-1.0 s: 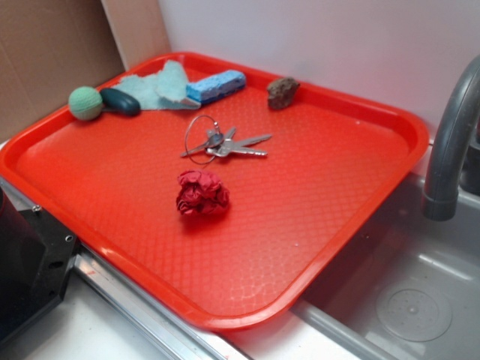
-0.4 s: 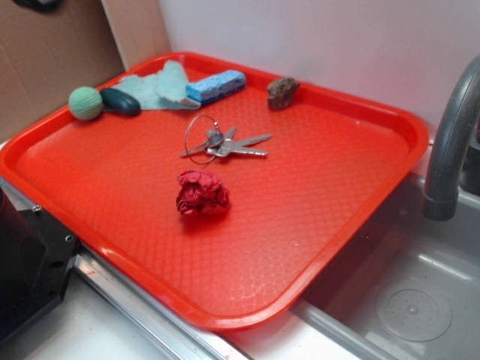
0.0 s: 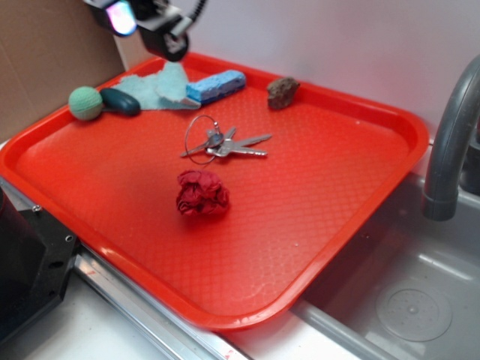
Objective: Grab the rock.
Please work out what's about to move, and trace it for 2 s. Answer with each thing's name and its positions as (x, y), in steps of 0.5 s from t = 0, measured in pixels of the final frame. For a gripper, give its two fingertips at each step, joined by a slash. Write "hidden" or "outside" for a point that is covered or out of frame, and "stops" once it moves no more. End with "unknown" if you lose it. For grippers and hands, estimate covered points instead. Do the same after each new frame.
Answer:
robot's right gripper: (126, 35)/(168, 50) (196, 53)/(235, 73) (246, 68)/(282, 85) (261, 90)/(294, 107) (276, 96)/(296, 108)

